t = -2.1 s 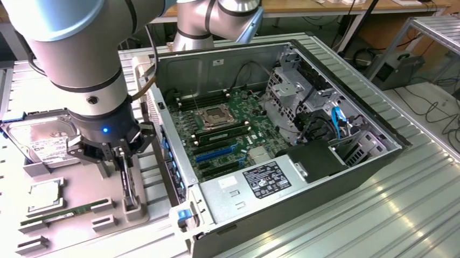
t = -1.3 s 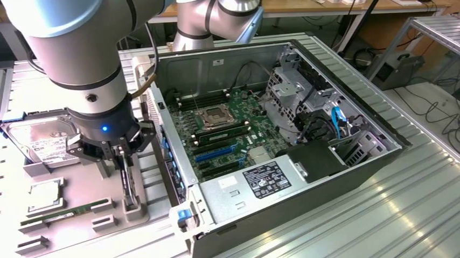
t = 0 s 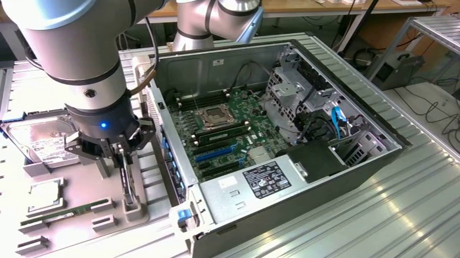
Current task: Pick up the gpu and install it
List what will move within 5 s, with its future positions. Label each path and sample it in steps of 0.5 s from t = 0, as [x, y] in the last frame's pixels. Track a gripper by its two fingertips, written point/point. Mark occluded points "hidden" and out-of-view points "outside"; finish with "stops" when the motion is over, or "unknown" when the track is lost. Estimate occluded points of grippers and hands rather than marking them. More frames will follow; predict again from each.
graphics card: [127, 173] [127, 172] [126, 170] [124, 167] [121, 159] [119, 152] [116, 144] [115, 142] [115, 140] [114, 139] [114, 137]
gripper: [129, 159]/[120, 162] [129, 159]/[120, 161] [129, 158]/[119, 160] [127, 152]/[117, 154] [121, 133]/[110, 135] [120, 130]/[109, 133] [120, 129]/[109, 131] [119, 127]/[108, 129] [119, 125]/[107, 127] [118, 124]/[107, 126] [118, 122]/[106, 124]

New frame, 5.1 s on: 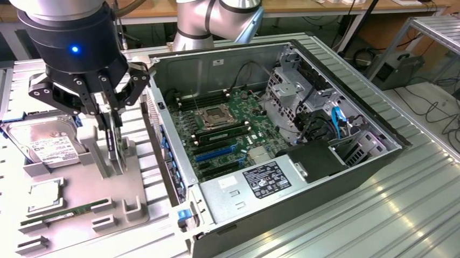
graphics card: [114, 136] [113, 134] [113, 133] [112, 131] [111, 129] [111, 127] [110, 126] [110, 125] [109, 124] stops
gripper: [117, 121]/[106, 123] [117, 119]/[105, 122] [116, 118]/[105, 120] [116, 116]/[104, 118] [115, 114]/[103, 116] [115, 112]/[103, 115] [114, 111]/[102, 113] [114, 110]/[102, 112] [114, 109]/[101, 111] [113, 107]/[101, 109] [113, 106]/[100, 108]

